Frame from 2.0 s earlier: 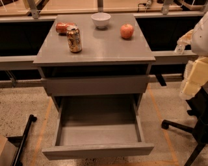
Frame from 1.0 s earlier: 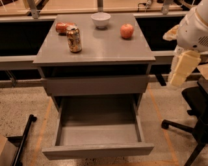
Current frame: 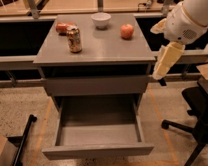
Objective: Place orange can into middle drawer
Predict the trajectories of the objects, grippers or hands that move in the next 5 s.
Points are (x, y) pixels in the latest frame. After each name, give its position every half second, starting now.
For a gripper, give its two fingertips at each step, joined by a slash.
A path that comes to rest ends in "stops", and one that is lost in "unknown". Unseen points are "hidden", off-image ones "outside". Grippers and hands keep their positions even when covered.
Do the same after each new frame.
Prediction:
robot gripper: (156, 77)/(151, 30) (137, 70)/(137, 28) (118, 62)/(122, 26) (109, 55)/(112, 21) (107, 55)/(111, 20) (94, 54)/(101, 23) (83, 54)/(91, 27) (74, 52)/(83, 29) (68, 50)/(76, 31) (65, 48)/(72, 33) (71, 47)/(78, 33)

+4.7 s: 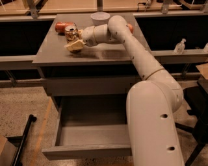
orange can: (73, 40) (80, 39) (88, 44) (96, 51) (104, 59) (104, 62) (99, 70) (97, 82) (98, 91) (98, 97) (97, 102)
robot gripper: (66, 47)/(73, 33) (74, 47)/(80, 33) (82, 52)/(88, 37) (89, 60)/(96, 43) (97, 69)/(105, 50) (97, 71)/(105, 53) (93, 80)/(99, 61) (91, 92)/(97, 74) (92, 101)/(98, 83) (91, 106)/(98, 90) (91, 111)/(97, 95)

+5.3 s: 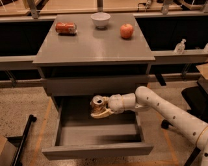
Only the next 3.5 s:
orange can: (98, 106) (97, 107) (96, 110) (93, 113) (91, 115) (89, 118) (85, 122) (83, 124)
robot gripper: (91, 115)/(97, 99) (91, 116)/(97, 100) (90, 118)/(95, 103) (87, 121)/(92, 106) (86, 123)/(90, 109) (83, 126)/(88, 111) (80, 130)/(84, 116) (78, 133)/(82, 118)

